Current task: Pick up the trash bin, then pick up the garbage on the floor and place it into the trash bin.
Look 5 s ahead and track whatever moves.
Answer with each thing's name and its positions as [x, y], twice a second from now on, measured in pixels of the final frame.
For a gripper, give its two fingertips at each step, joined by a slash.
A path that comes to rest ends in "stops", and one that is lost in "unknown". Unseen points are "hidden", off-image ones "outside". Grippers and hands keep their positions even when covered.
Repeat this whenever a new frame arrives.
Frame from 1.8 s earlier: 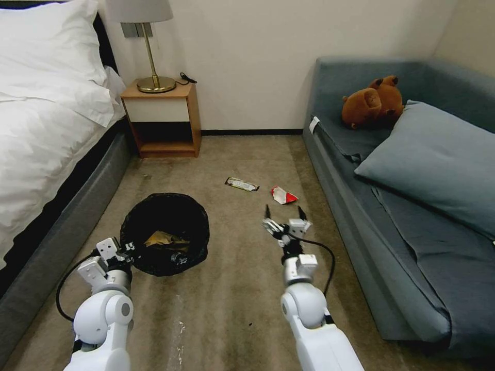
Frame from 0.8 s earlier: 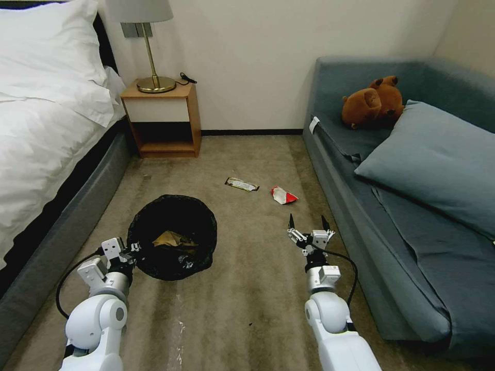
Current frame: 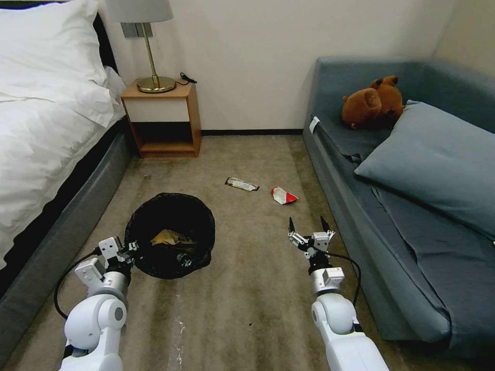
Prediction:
red and white paper wrapper: [284, 196] [284, 196] [284, 199] [284, 203] [285, 210] [286, 217] [288, 224] [289, 233] [290, 242] [291, 253] [293, 264]
yellow and silver snack wrapper: [242, 185] [242, 185] [241, 188] [241, 191] [241, 197] [241, 204] [241, 211] [241, 218] [241, 226] [241, 234] [242, 244]
robot's right gripper: [320, 218]/[290, 220] [317, 221]/[287, 222] [316, 222]/[286, 223] [314, 222]/[285, 223] [313, 222]/[284, 223] [313, 221]/[283, 222] [312, 221]/[283, 223] [312, 220]/[282, 222] [309, 219]/[280, 222] [309, 217]/[280, 221] [305, 220]/[277, 224]

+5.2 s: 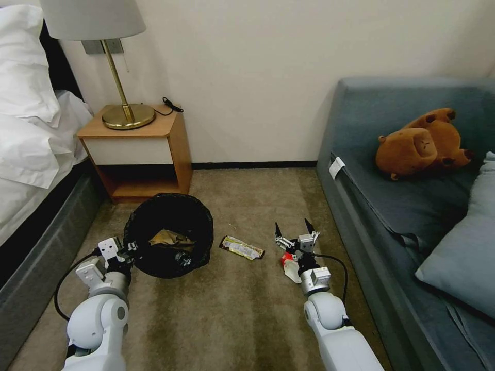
red and white paper wrapper: [294, 268] [295, 270] [296, 273] [296, 273] [296, 272] [296, 271] [295, 271] [295, 269] [294, 268] [281, 220] [256, 197]
robot's right gripper: [305, 221]/[276, 225] [303, 219]/[275, 224] [294, 221]/[269, 232] [292, 239]/[272, 254] [300, 250]/[281, 264] [306, 262]/[288, 277] [303, 269]/[291, 278] [297, 273]/[295, 274] [295, 271]/[295, 271] [282, 227]/[282, 227] [257, 205]/[257, 205]

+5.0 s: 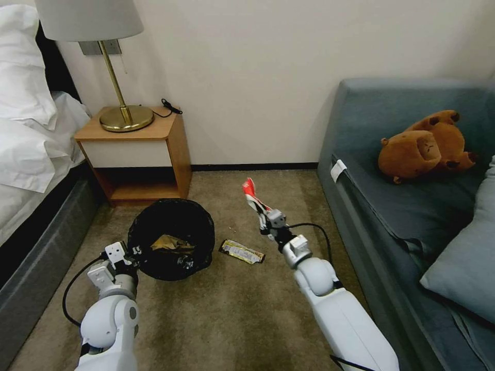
red and white paper wrapper: [256, 197] [213, 198] [186, 210] [180, 224] [179, 244] [175, 255] [172, 254] [170, 254] [169, 253] stops
robot's right gripper: [257, 205]/[257, 205] [212, 202]/[212, 202] [185, 215]/[185, 215] [182, 230]/[182, 230] [186, 227]/[175, 238] [197, 216]/[172, 240] [235, 177]/[205, 193] [258, 186]/[227, 194] [265, 204]/[237, 213] [260, 220]/[239, 233] [251, 234]/[235, 252]

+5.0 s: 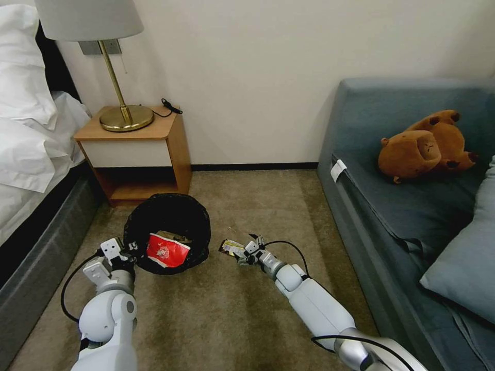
trash bin with black liner: [168, 233] [166, 236] [167, 242] [166, 245] [164, 244] [164, 243] [162, 242] [163, 240] stops
red and white paper wrapper: [167, 250] [166, 253] [166, 258] [164, 261] [162, 261] [161, 260] [161, 259] [161, 257] [163, 257] stops
yellow and silver snack wrapper: [242, 252] [242, 252] [242, 252] [242, 252] [241, 252] [239, 253] [238, 253] [235, 254] [236, 251] [246, 236] [254, 213]
robot's left gripper: [132, 239]/[133, 239] [131, 241]/[131, 241] [129, 247]/[130, 247] [128, 248]/[128, 248] [125, 249]/[125, 248] [125, 247]/[125, 247] [123, 246]/[124, 246] [123, 245]/[124, 244] [126, 246]/[126, 245] [127, 245]/[128, 245] [130, 246]/[131, 246]
robot's right gripper: [251, 234]/[235, 252] [248, 242]/[234, 260] [255, 249]/[240, 265] [254, 251]/[237, 265] [258, 255]/[241, 269] [262, 255]/[246, 268] [256, 261]/[248, 267] [253, 265]/[253, 265] [251, 264]/[251, 264] [261, 252]/[261, 252] [266, 236]/[266, 236]

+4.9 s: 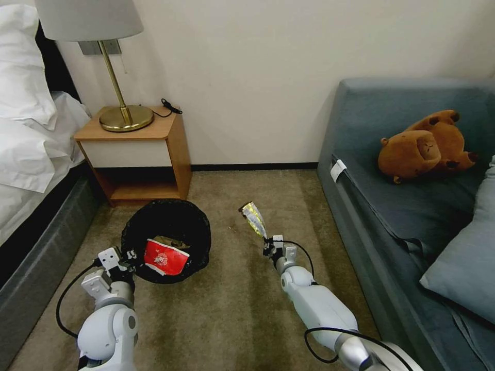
yellow and silver snack wrapper: [254, 220] [254, 187] [227, 154] [187, 154] [167, 180] [159, 206] [169, 218] [175, 223] stops
robot's right gripper: [265, 240]/[265, 240] [263, 209]/[263, 209] [245, 182]/[244, 182] [209, 182]/[209, 182] [180, 213]/[180, 213] [180, 233]/[180, 233] [187, 237]/[178, 241] [197, 233]/[170, 244] [199, 214]/[166, 227] [222, 191]/[188, 199] [273, 192]/[241, 193]

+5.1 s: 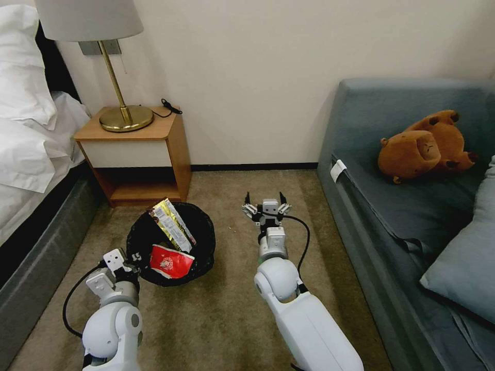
trash bin with black liner: [171, 243] [172, 241] [169, 238] [169, 237] [168, 237] [161, 233] [155, 226] [159, 224] [162, 223] stops
red and white paper wrapper: [171, 262] [172, 259] [170, 256] [170, 255] [170, 255] [165, 249] [159, 238] [160, 233] [161, 229] stops
yellow and silver snack wrapper: [172, 225] [174, 223] [172, 220] [174, 224] [177, 236] [170, 230] [161, 221] [162, 218] stops
robot's left gripper: [136, 250]/[136, 250] [136, 247]/[136, 247] [135, 244]/[135, 244] [134, 244]/[134, 243] [133, 244]/[133, 244] [132, 246]/[132, 245] [125, 244]/[125, 244] [133, 232]/[134, 232] [136, 234]/[136, 234] [131, 237]/[136, 232] [123, 239]/[137, 221]
robot's right gripper: [279, 194]/[247, 194] [287, 195]/[257, 196] [284, 200]/[254, 205] [287, 206]/[258, 210] [286, 206]/[257, 210] [291, 208]/[262, 212] [290, 209]/[261, 213] [290, 212]/[260, 215] stops

